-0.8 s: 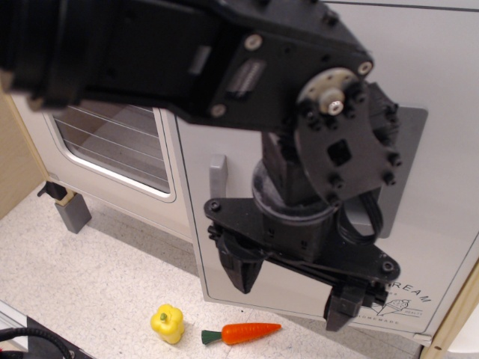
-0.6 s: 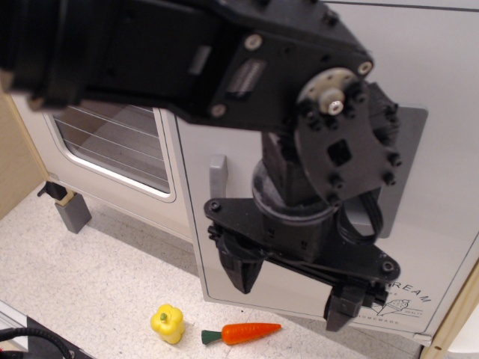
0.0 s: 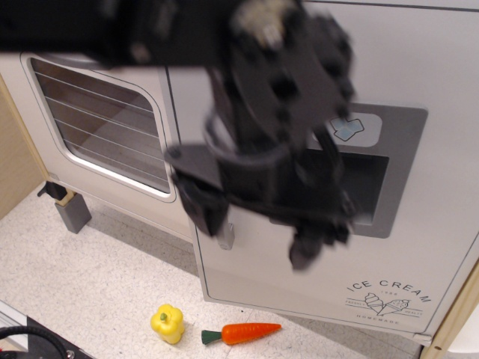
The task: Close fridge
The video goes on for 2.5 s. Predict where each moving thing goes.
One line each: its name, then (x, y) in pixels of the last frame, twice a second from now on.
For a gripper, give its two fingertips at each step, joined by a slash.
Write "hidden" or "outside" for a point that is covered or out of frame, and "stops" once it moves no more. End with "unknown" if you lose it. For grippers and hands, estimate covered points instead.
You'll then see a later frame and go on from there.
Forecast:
white toy fridge door: (331, 160) (332, 159) (338, 152) (345, 145) stops
black robot gripper: (212, 236)/(299, 268) (200, 192)/(280, 215) (211, 155)/(285, 170) (222, 119)/(290, 125) (225, 120)/(294, 125) (226, 130)/(297, 137)

